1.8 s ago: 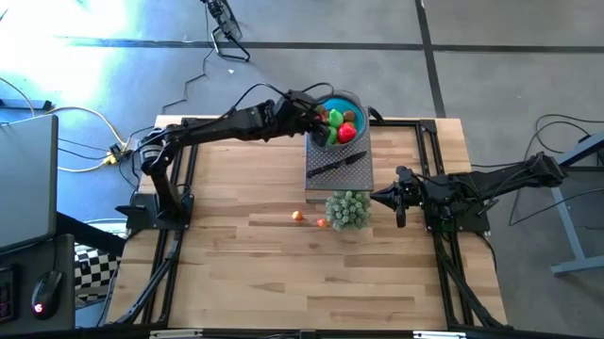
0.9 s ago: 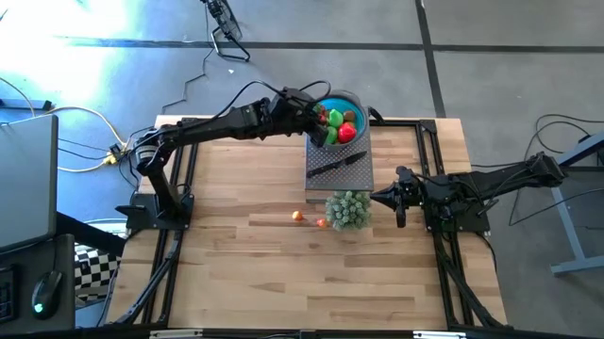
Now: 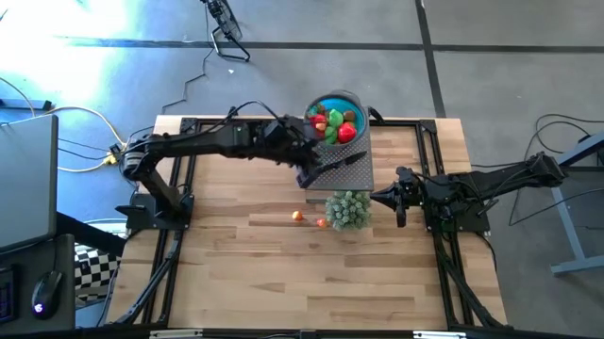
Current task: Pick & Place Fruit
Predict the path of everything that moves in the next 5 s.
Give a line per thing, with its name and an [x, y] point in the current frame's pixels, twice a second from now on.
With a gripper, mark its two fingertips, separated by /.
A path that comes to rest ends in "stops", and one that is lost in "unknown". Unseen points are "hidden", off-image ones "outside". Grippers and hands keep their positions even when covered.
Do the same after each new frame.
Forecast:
robot's left gripper: [321, 157]/[323, 163] [316, 194]/[318, 201] [309, 227]/[311, 234] [277, 212]/[278, 218] [276, 201]/[276, 207] [277, 199]/[278, 204] [281, 194]/[283, 207] [282, 191]/[285, 210] [288, 203]/[289, 222] [292, 208]/[291, 228] [297, 209]/[297, 228]

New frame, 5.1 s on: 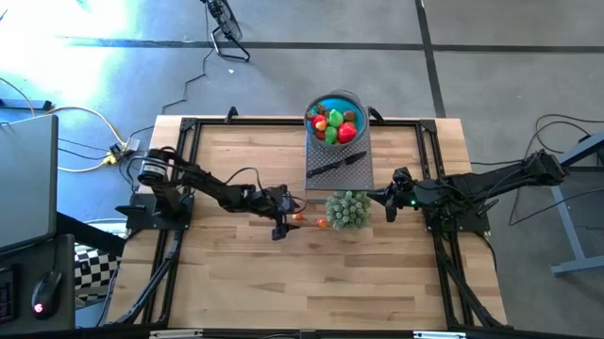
small red-yellow fruit: [297, 216] [297, 216] [297, 216] [297, 216] [297, 215] [297, 218] [300, 225] [293, 232] stops
robot's left gripper: [300, 209]/[299, 228] [299, 210]/[299, 229] [299, 212]/[299, 225] [298, 214]/[298, 224] [298, 215]/[299, 224] [299, 216]/[301, 224] [304, 215]/[304, 224] [300, 215]/[300, 224] [292, 222]/[294, 229] [291, 231]/[294, 237] [295, 220]/[294, 230]

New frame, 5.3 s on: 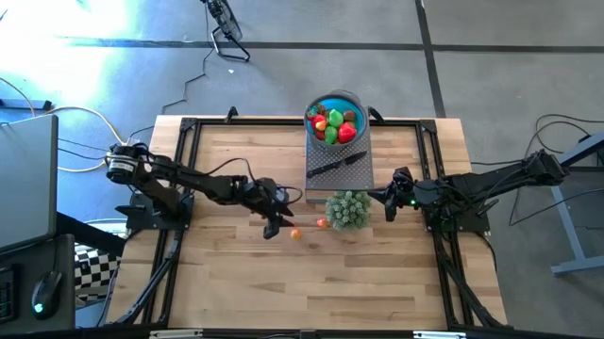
robot's left gripper: [293, 218]/[293, 227] [301, 215]/[306, 221] [290, 227]/[296, 231] [300, 237]/[301, 237] [296, 240]/[296, 240] [291, 237]/[294, 238] [285, 235]/[301, 237] stops
robot's right gripper: [367, 192]/[367, 192] [367, 203]/[367, 203] stops

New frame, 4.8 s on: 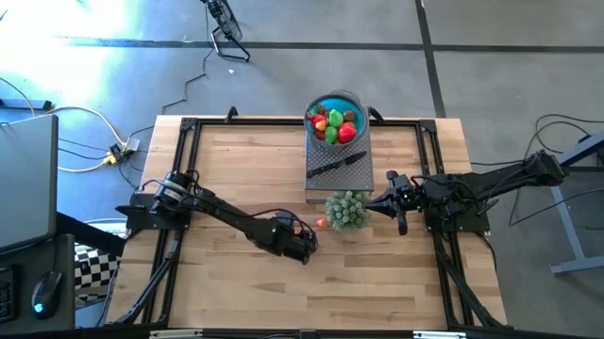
robot's left gripper: [286, 236]/[304, 237] [288, 235]/[301, 236] [289, 233]/[299, 233] [289, 230]/[299, 231] [288, 230]/[299, 230] [289, 230]/[297, 231] [291, 231]/[298, 232] [297, 222]/[305, 224] [318, 177]/[326, 181] [332, 134]/[340, 138] [331, 128]/[338, 133]

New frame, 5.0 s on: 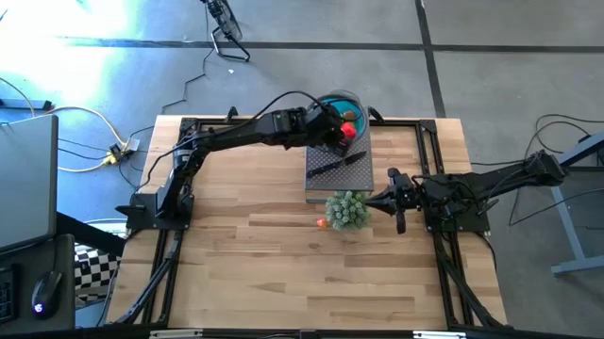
robot's left gripper: [331, 129]/[338, 133] [331, 129]/[338, 134] [330, 128]/[340, 135] [331, 127]/[342, 134] [339, 144]/[345, 150] [331, 175]/[332, 177] [324, 212]/[324, 212] [310, 212]/[310, 212] [306, 215]/[306, 215] [306, 210]/[307, 214] [304, 203]/[309, 223]

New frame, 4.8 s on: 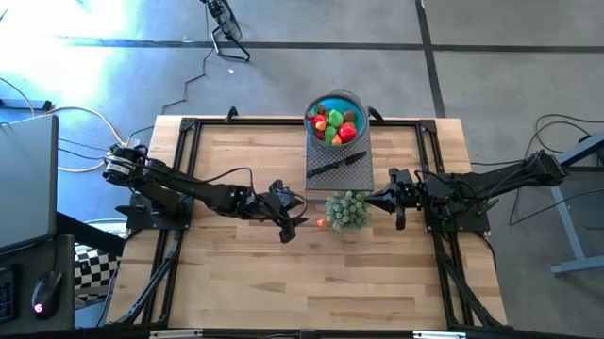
robot's left gripper: [304, 204]/[308, 219] [303, 205]/[308, 226] [305, 214]/[311, 235] [314, 220]/[319, 240] [313, 215]/[319, 235] [320, 218]/[327, 237] [317, 214]/[325, 233] [318, 211]/[327, 229] [318, 212]/[327, 230] [319, 214]/[327, 231] [320, 216]/[326, 229]

